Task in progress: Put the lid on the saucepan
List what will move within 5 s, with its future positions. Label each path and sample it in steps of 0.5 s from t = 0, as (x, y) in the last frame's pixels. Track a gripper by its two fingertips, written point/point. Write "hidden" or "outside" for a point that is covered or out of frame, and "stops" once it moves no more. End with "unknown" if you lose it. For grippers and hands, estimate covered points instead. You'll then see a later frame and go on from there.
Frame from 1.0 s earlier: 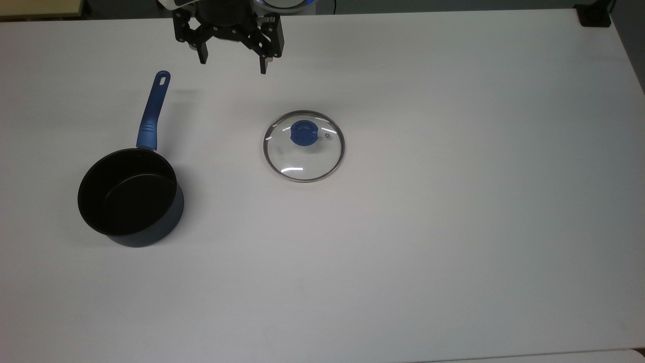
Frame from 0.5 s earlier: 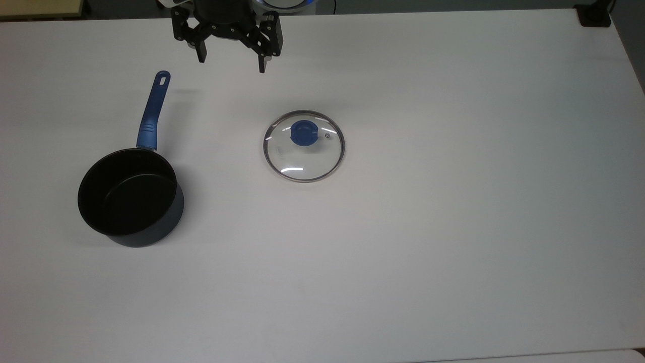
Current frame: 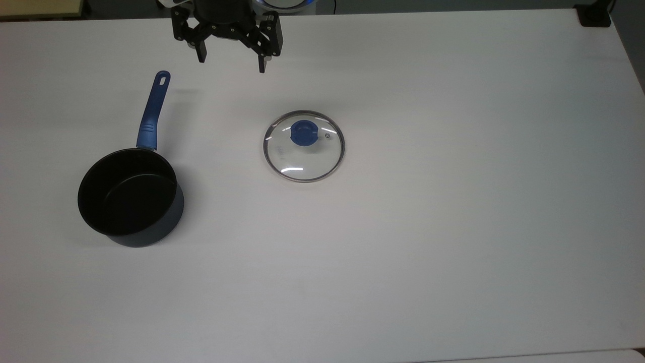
glass lid with blue knob: (304, 145) (304, 145) (304, 145) (304, 145) (304, 145) (307, 144) (305, 142) (275, 145) (211, 145) (155, 157) (117, 183)
gripper: (206, 61)/(260, 70) (221, 66)/(274, 72) (266, 94)/(315, 93) (283, 120)/(327, 117) (287, 139)/(328, 137) (296, 142)/(329, 139) (296, 141)/(323, 139) (262, 138)/(293, 139) (195, 134)/(229, 138) (138, 142)/(171, 148) (97, 169)/(130, 177)

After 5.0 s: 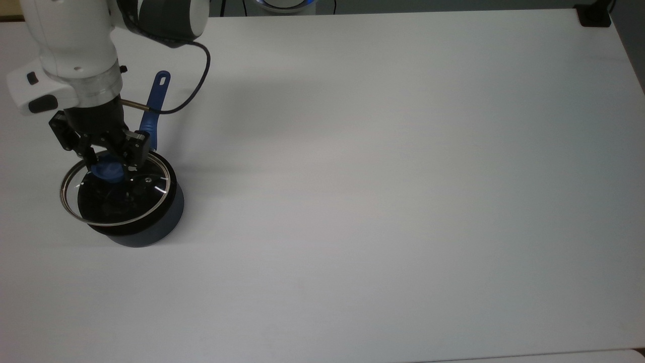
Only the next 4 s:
glass lid with blue knob: (115, 185) (120, 187) (121, 188) (122, 188) (124, 187) (128, 188) stops
gripper: (97, 169)/(130, 178) (102, 172)/(134, 180) (105, 173)/(137, 181) (105, 173)/(137, 181) (109, 170)/(140, 178) (108, 170)/(146, 180) (104, 168)/(153, 180) (146, 108)/(200, 117) (199, 49)/(255, 55)

